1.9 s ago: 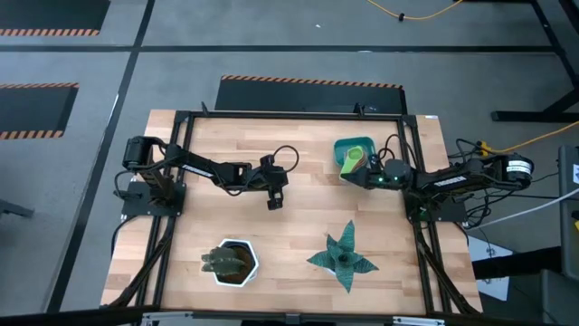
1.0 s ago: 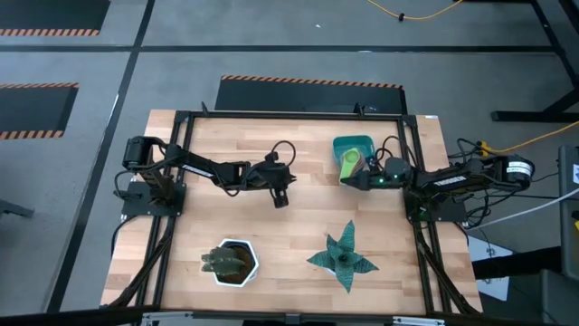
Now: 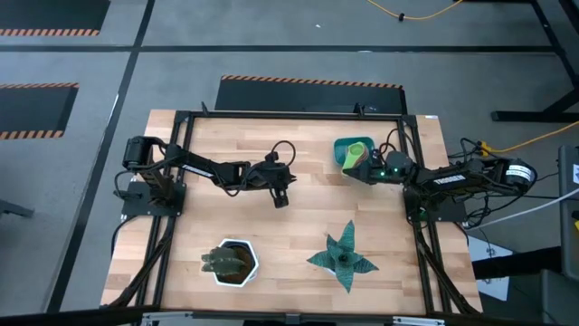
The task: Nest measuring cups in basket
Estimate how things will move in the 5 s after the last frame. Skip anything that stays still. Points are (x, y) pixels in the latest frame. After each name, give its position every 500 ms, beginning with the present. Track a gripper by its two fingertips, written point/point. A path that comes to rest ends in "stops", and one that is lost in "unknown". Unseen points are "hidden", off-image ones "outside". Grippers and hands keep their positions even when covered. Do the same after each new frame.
colorful measuring cup set: (356, 157) (353, 154) (351, 151) (348, 148) (349, 151) (350, 154) (348, 155) (344, 158) stops
robot's right gripper: (343, 170)/(344, 171) (342, 166)/(343, 167) (335, 159)/(335, 160) (338, 160)/(339, 162) (339, 162)/(340, 164) (341, 167)/(343, 168) (341, 166)/(344, 168) (340, 166)/(344, 169) (341, 165)/(344, 169) (345, 167)/(348, 171) (352, 154)/(352, 157)

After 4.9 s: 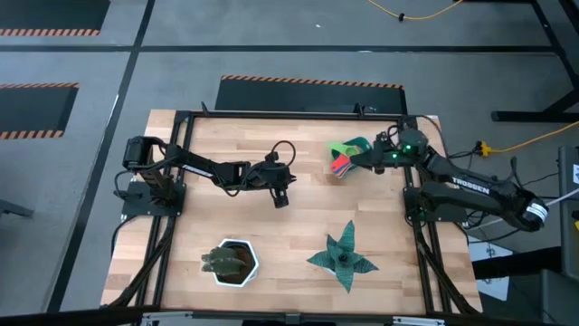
robot's left gripper: (296, 177)/(296, 179) (304, 172)/(304, 174) (292, 163)/(292, 165) (249, 170)/(249, 172) (239, 176)/(239, 177) (232, 175)/(232, 177) (227, 166)/(227, 168) (226, 162)/(227, 164) (228, 167)/(228, 169) (230, 178)/(230, 180) (230, 178)/(230, 180)
robot's right gripper: (350, 158)/(351, 161) (370, 140)/(365, 139) (373, 140)/(368, 137) (373, 140)/(368, 137) (373, 140)/(368, 137) (373, 140)/(368, 137) (373, 140)/(368, 137) (373, 142)/(368, 138) (371, 148)/(369, 144) (370, 149)/(370, 149) (378, 158)/(378, 158)

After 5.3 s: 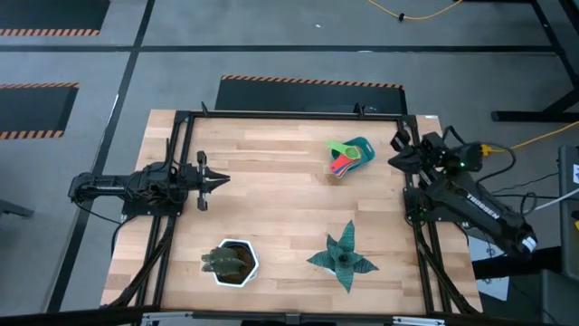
robot's right gripper: (388, 160)/(388, 160) (397, 170)/(397, 170) (398, 174)/(398, 174) (388, 156)/(388, 156) (377, 167)/(377, 167) (369, 180)/(369, 180) (360, 188)/(360, 187) (359, 191)/(359, 191) (365, 194)/(365, 193) stops

